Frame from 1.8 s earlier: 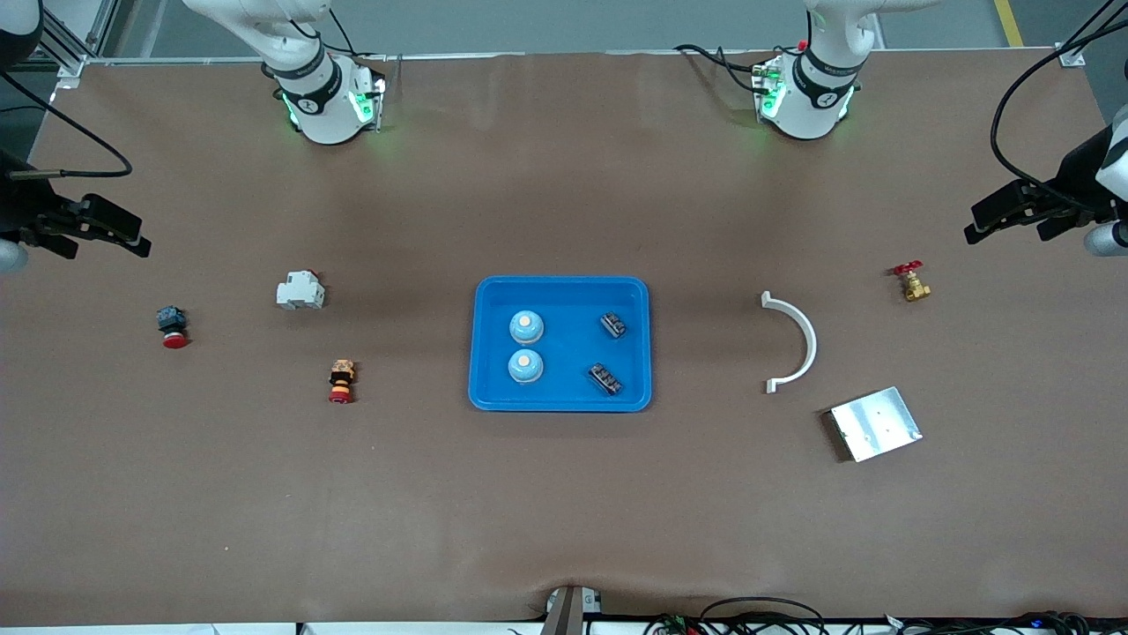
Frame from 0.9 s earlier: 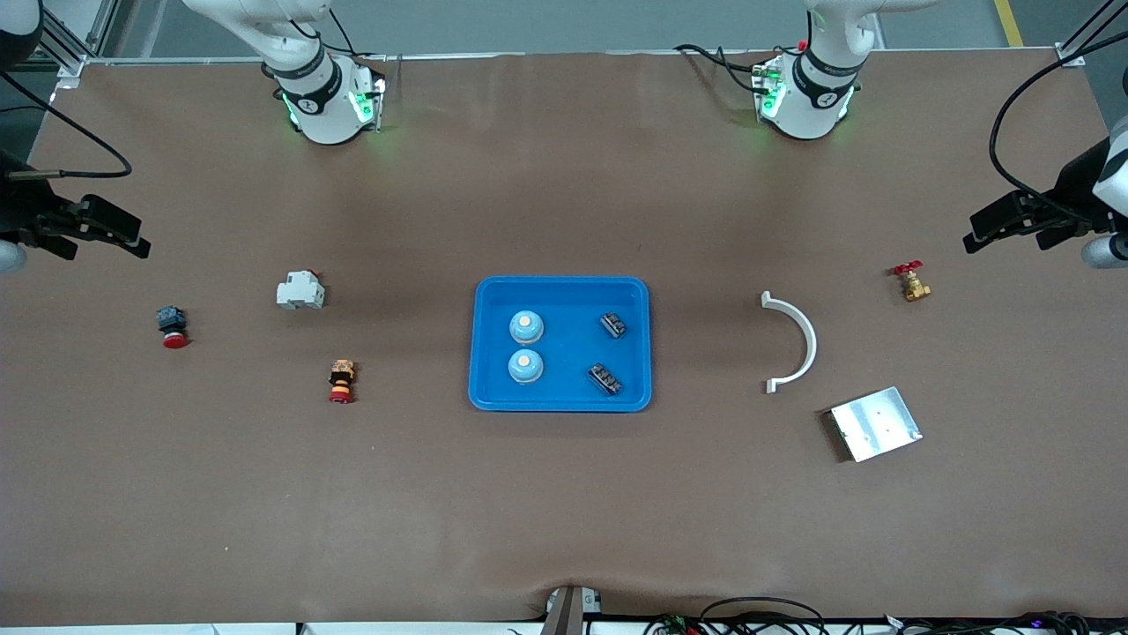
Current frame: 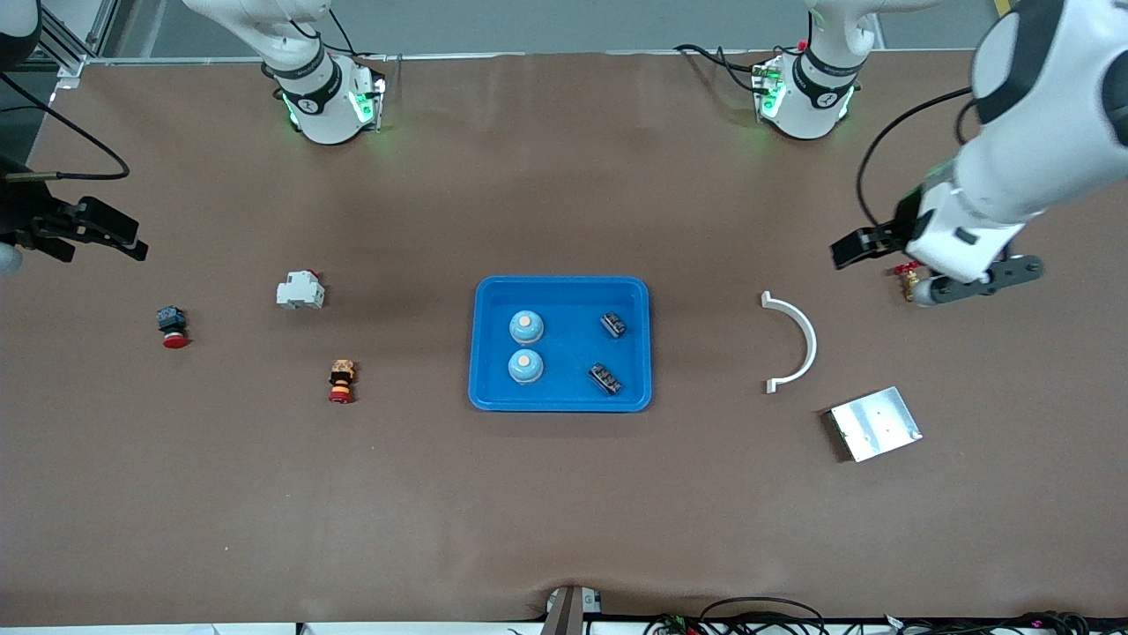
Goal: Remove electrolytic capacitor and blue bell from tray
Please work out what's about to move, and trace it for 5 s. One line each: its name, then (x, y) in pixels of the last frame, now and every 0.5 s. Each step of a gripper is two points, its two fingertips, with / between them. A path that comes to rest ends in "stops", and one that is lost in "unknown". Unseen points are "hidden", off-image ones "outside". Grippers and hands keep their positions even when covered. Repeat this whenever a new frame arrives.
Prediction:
black electrolytic capacitor: (613, 325) (613, 325) (613, 325) (613, 325) (613, 325) (613, 325) hidden hidden hidden hidden (661, 325)
robot's left gripper: (843, 263)/(903, 248) (742, 267)/(795, 244) (647, 297)/(692, 269) (620, 319)/(655, 286) (604, 328)/(635, 295) (601, 336)/(630, 304) (594, 337)/(623, 305) (593, 336)/(619, 306) (599, 328)/(609, 316) (607, 332)/(617, 319) (662, 319)/(676, 307)
robot's right gripper: (76, 256)/(144, 255) (75, 258)/(142, 257) (74, 259)/(142, 258) (74, 259)/(142, 258) (106, 277)/(169, 276) (155, 292)/(211, 296) (229, 293)/(280, 305) (318, 311)/(364, 328) (389, 325)/(432, 348) (429, 347)/(469, 373) (460, 351)/(497, 379)

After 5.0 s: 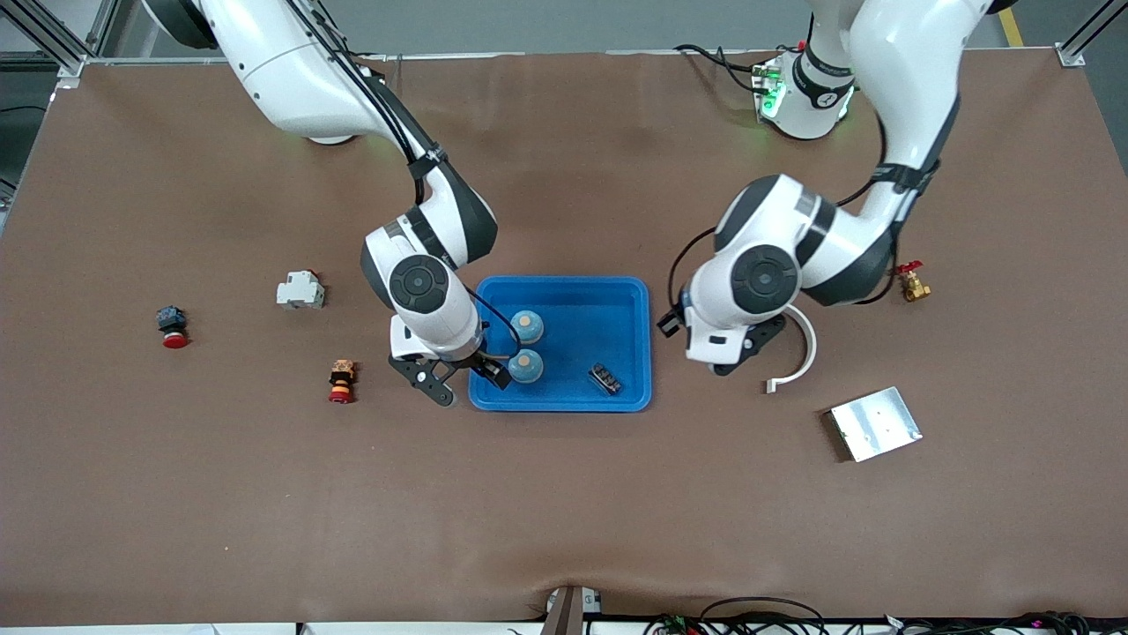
black electrolytic capacitor: (671, 323) (735, 310) (848, 302) (862, 307) (849, 311) (840, 327) (835, 341) (834, 347) stops
light blue bell: (525, 365) (525, 365) (525, 365) (525, 365) (525, 365) (525, 365) (514, 368) (487, 376) (458, 382) (408, 379) (349, 375)
robot's left gripper: (670, 316)/(685, 304) (738, 304)/(755, 295) (849, 290)/(868, 285) (854, 306)/(871, 303) (850, 314)/(868, 314) (837, 331)/(854, 331) (828, 348)/(845, 348) (827, 349)/(846, 350) (821, 348)/(866, 349) (832, 344)/(879, 344) (823, 327)/(871, 317)
robot's right gripper: (460, 352)/(497, 380) (477, 356)/(513, 384) (496, 349)/(531, 377) (506, 349)/(541, 376) (506, 353)/(541, 379) (512, 360)/(536, 377) (512, 362)/(536, 379) (490, 370)/(515, 389) (436, 376)/(464, 394) (384, 377)/(414, 393) (335, 373)/(366, 384)

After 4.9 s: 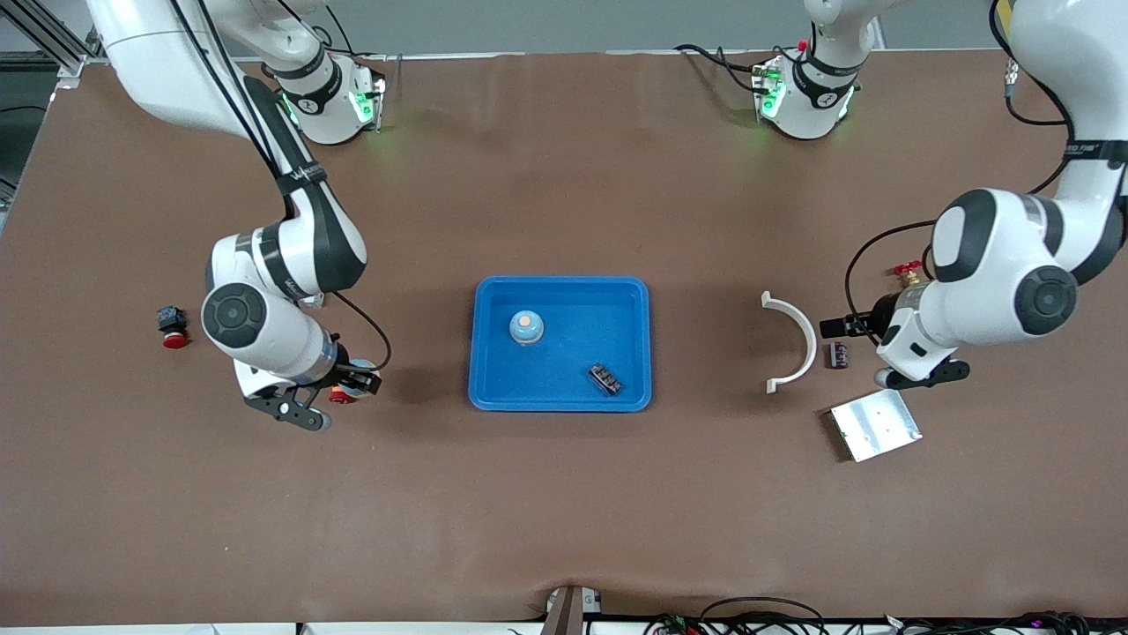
black electrolytic capacitor: (604, 379) (604, 379) (604, 379) (604, 379) (604, 379) (604, 379) (604, 379) (604, 380) (603, 382) (604, 381) (628, 366)
light blue bell: (359, 376) (303, 369) (251, 357) (227, 327) (224, 305) (219, 295) (226, 291) stops
robot's left gripper: (824, 331)/(872, 324) (770, 321)/(818, 301) (670, 352)/(710, 320) (605, 386)/(638, 353) (600, 400)/(629, 366) (600, 411)/(626, 375) (585, 398)/(612, 364) (590, 399)/(616, 365) (595, 398)/(617, 368) (599, 393)/(608, 381) (631, 368)/(643, 356)
robot's right gripper: (340, 375)/(370, 387) (300, 370)/(330, 377) (227, 362)/(256, 363) (206, 324)/(235, 324) (207, 307)/(236, 304) (200, 298)/(229, 295) (210, 294)/(238, 291) (212, 293)/(240, 291) (204, 293)/(242, 290) (197, 300)/(239, 298) (213, 303)/(258, 310)

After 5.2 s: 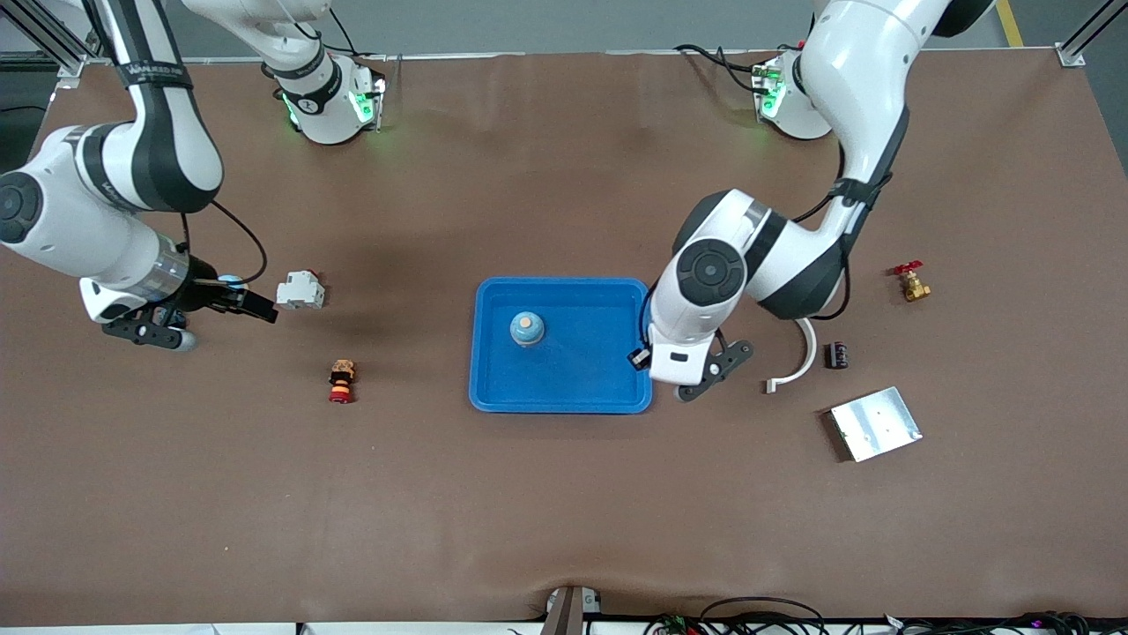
black electrolytic capacitor: (641, 358) (703, 317) (764, 308) (763, 323) (754, 331) (753, 336) (755, 345) stops
robot's left gripper: (648, 360)/(662, 349) (714, 321)/(731, 315) (774, 312)/(791, 310) (761, 332)/(777, 331) (755, 337)/(771, 336) (753, 343)/(768, 342) (753, 351)/(768, 349) (746, 352)/(778, 349) (746, 351)/(792, 347) (816, 348)/(868, 342) (873, 360)/(927, 357)
robot's right gripper: (226, 307)/(271, 317) (281, 309)/(326, 324) (340, 312)/(381, 333) (407, 308)/(444, 332) (459, 310)/(495, 337) (484, 313)/(518, 340) (504, 312)/(538, 339) stops

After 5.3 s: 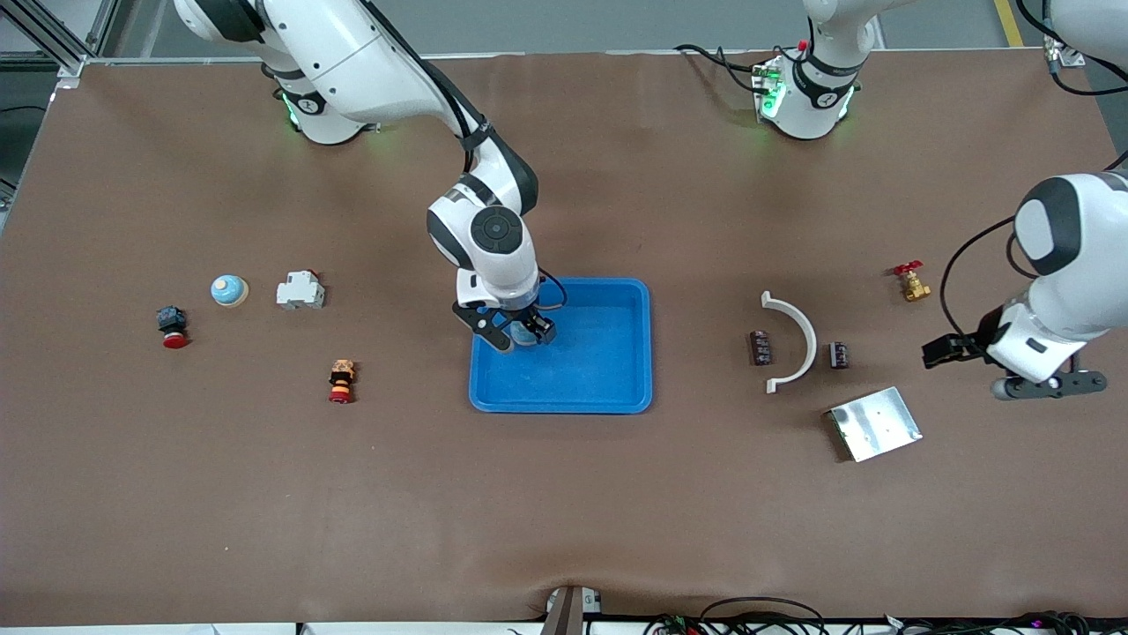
light blue bell: (525, 326) (525, 326) (525, 334) (517, 339) (501, 344) (455, 347) (410, 349) (368, 353) (331, 356) (299, 355) (299, 355)
robot's left gripper: (928, 364)/(982, 359) (987, 363)/(1047, 354) (1044, 320)/(1109, 307) (1079, 237)/outside (1062, 218)/outside (963, 235)/(1034, 227) (988, 241)/(1057, 230) (985, 245)/(1052, 234) (985, 248)/(1052, 236) (982, 239)/(1050, 227) (974, 270)/(1040, 258)
robot's right gripper: (509, 314)/(540, 339) (514, 319)/(537, 337) (514, 324)/(537, 342) (508, 327)/(530, 345) (490, 333)/(513, 352) (462, 340)/(486, 359) (417, 339)/(444, 357) (342, 345)/(373, 361) (312, 349)/(343, 360) (277, 350)/(308, 358) (275, 351)/(305, 358)

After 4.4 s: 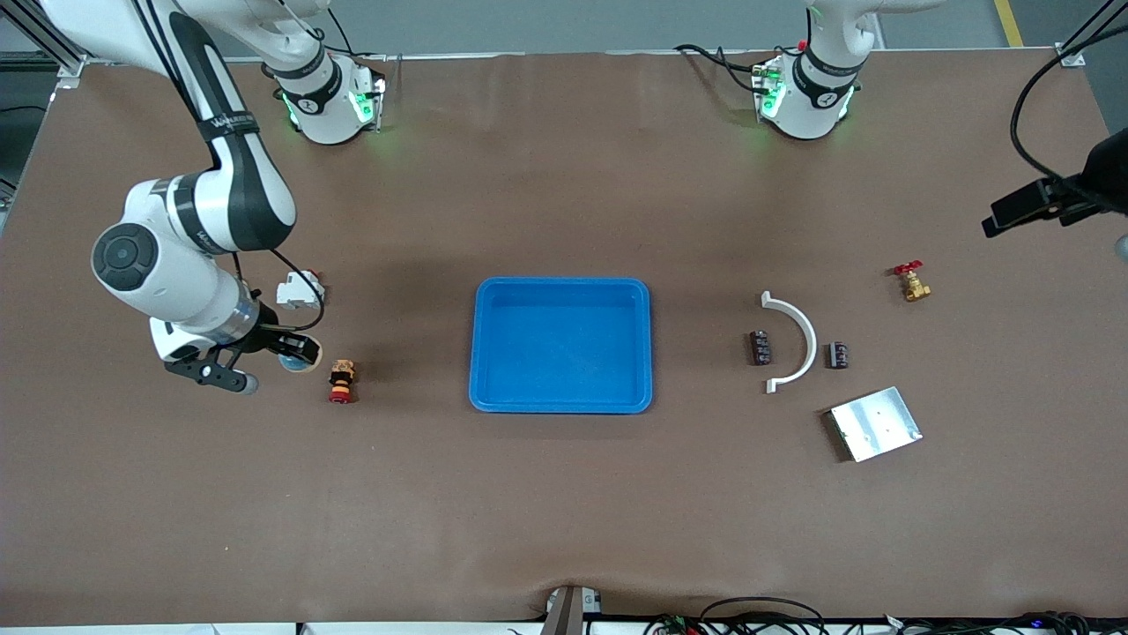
light blue bell: (300, 355) (299, 355) (296, 355) (283, 357) stops
robot's left gripper: (988, 230)/(1057, 220) (972, 271)/(1038, 258) (964, 283)/(1027, 271) (993, 298)/(1055, 283) (982, 312)/(1047, 302) (972, 324)/(1038, 317) (970, 273)/(1040, 268) (982, 252)/(1055, 249) (978, 272)/(1050, 269) stops
robot's right gripper: (281, 349)/(312, 358) (274, 351)/(305, 358) (280, 349)/(310, 356) (258, 352)/(288, 356) (256, 355)/(285, 359) (260, 355)/(287, 360) (263, 355)/(291, 360) (266, 355)/(293, 360) (261, 353)/(296, 360) (247, 356)/(289, 364) (209, 350)/(259, 354)

